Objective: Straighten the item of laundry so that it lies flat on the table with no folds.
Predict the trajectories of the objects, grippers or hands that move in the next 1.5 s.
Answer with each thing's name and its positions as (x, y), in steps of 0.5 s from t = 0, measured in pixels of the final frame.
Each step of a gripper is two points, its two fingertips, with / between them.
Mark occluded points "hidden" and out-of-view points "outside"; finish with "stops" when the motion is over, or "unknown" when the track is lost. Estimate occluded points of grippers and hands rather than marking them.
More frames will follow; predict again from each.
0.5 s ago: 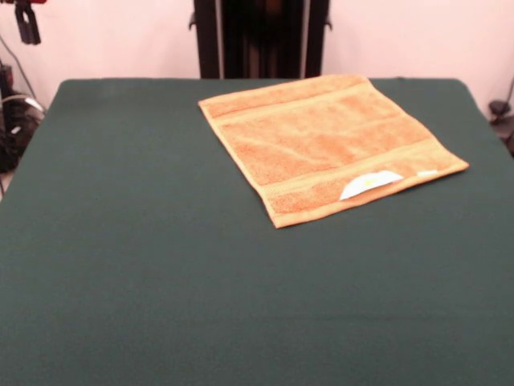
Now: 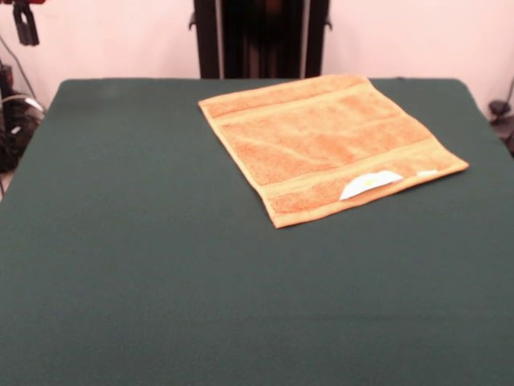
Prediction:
gripper: (34, 44)/(34, 44) (24, 41)/(24, 41) stops

